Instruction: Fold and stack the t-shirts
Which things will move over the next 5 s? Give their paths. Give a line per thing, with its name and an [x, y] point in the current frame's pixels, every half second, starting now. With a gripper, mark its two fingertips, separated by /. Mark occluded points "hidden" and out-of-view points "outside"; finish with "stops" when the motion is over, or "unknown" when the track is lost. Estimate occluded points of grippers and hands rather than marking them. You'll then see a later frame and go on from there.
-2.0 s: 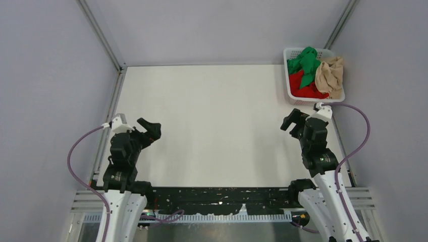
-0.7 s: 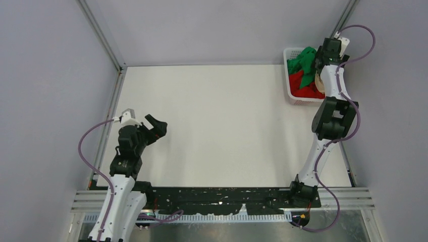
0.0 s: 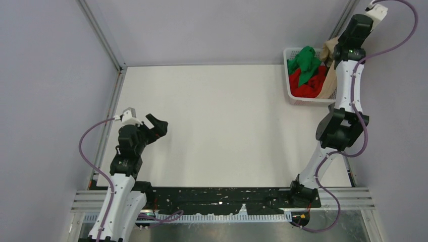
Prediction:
tan t-shirt: [332, 69] [330, 54] [234, 65] [223, 117] [225, 130] [227, 130] [227, 130] [231, 131] [234, 135] stops
robot's left gripper: [150, 130]/[166, 122] [151, 129]/[166, 122] [150, 130]/[165, 123] [139, 140]/[154, 128] [154, 148]/[168, 137] [168, 138]/[181, 130] [172, 134]/[181, 129] [185, 152]/[196, 149] [175, 158]/[190, 152] [176, 159]/[187, 155] [185, 159]/[189, 158]
robot's right gripper: [351, 34]/[353, 35] outside outside [247, 88]/[250, 89] [274, 108]/[292, 116] [276, 117]/[294, 124] [257, 134]/[276, 134] [252, 138]/[271, 135] [247, 144]/[266, 139] stops

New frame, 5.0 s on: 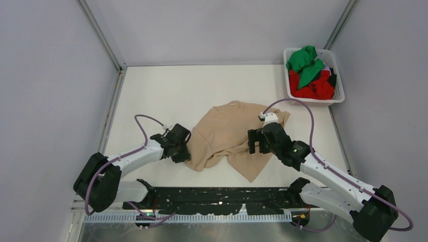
tan t-shirt: [235, 136] [235, 136] [235, 136] [233, 136] [228, 136] [223, 130] [217, 127] [214, 142] [208, 144] stops
robot's left gripper: [185, 160]/[189, 158] [185, 163]/[185, 163] [187, 152]/[187, 152] [183, 141]/[183, 141] [176, 134]/[176, 133] [144, 91]/[144, 91] [65, 101]/[66, 100] [120, 102]/[121, 102] [147, 122]/[147, 122] [150, 129]/[151, 129] [151, 129]/[151, 128]
robot's right gripper: [248, 145]/[267, 141] [249, 147]/[268, 143] [242, 172]/[260, 165] [245, 179]/[258, 177] [261, 162]/[262, 162] [296, 104]/[297, 105] [353, 85]/[354, 86] [299, 80]/[300, 80] [255, 100]/[274, 98] [224, 169]/[234, 152] [228, 172]/[238, 157]

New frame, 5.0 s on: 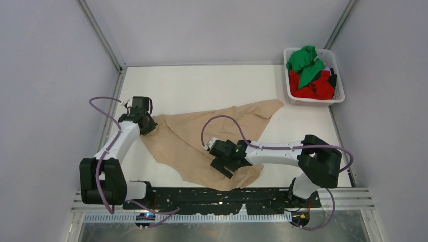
robot's right gripper: [228, 172]/[238, 156] [231, 166]/[241, 153] [232, 164]/[243, 152] [230, 169]/[239, 158] [234, 163]/[243, 156] [236, 159]/[244, 153] [236, 158]/[244, 152] [235, 156]/[242, 151] [232, 153]/[238, 149] [232, 150]/[236, 147] [241, 137]/[242, 136]

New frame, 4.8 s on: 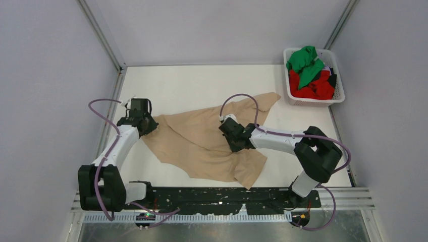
tan t-shirt: [211, 138] [204, 136] [210, 131] [214, 142] [202, 152] [211, 138] [213, 132] stops
robot's left gripper: [153, 127]/[153, 127] [144, 114]/[145, 113] [94, 92]/[94, 92] [32, 137]/[32, 137] [92, 68]/[92, 68] [153, 76]/[154, 76] [165, 69]/[168, 68] [165, 77]/[179, 68] [174, 131]/[190, 123] [172, 145]/[187, 135] [166, 140]/[181, 129]
robot's right gripper: [235, 147]/[236, 146] [254, 112]/[255, 112] [308, 73]/[310, 73] [345, 83]/[346, 83] [315, 76]/[317, 76] [278, 86]/[279, 86] [265, 75]/[266, 75] [255, 73]/[272, 76] [252, 117]/[270, 120] [262, 136]/[278, 144] [266, 147]/[282, 157]

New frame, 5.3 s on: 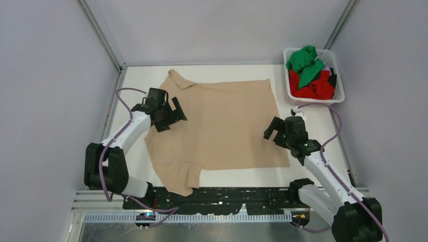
tan t-shirt: [213, 129] [213, 131] [213, 142] [214, 145] [214, 145] [214, 145] [214, 144] [216, 142] stops
robot's left gripper: [169, 128]/[185, 119] [178, 125]/[193, 116] [175, 143]/[191, 135] [176, 119]/[192, 110] [177, 102]/[188, 89] [181, 100]/[190, 87] [181, 102]/[190, 89] [191, 89]/[198, 75] [209, 75]/[213, 61] [205, 70]/[213, 57] [198, 83]/[208, 70]
robot's right gripper: [264, 134]/[281, 141] [244, 117]/[260, 120] [249, 142]/[267, 145] [248, 132]/[266, 135] [250, 129]/[266, 133] [251, 129]/[267, 133] [250, 129]/[266, 133] [250, 128]/[267, 132] stops

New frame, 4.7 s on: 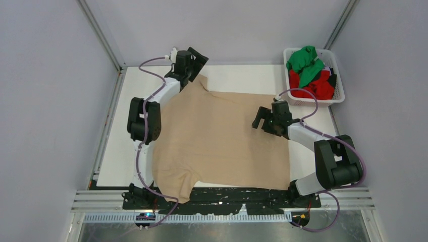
tan t-shirt: [217, 140] [217, 140] [217, 139] [217, 139] [217, 139] [217, 133] [216, 124] [216, 115] stops
robot's left gripper: [198, 72]/[207, 59] [199, 88]/[208, 75] [209, 83]/[217, 70] [212, 81]/[223, 69] [175, 105]/[193, 98] [173, 126]/[187, 116] [173, 115]/[185, 104] [173, 107]/[185, 94] [170, 115]/[185, 105] [162, 174]/[176, 168] [166, 177]/[176, 173]
robot's right gripper: [253, 125]/[269, 130] [253, 125]/[269, 130] [253, 126]/[269, 131] [254, 126]/[270, 131] [261, 126]/[279, 130] [259, 125]/[276, 128] [254, 106]/[270, 111] [253, 92]/[268, 97] [261, 97]/[278, 102] [272, 122]/[290, 129] [275, 121]/[292, 129]

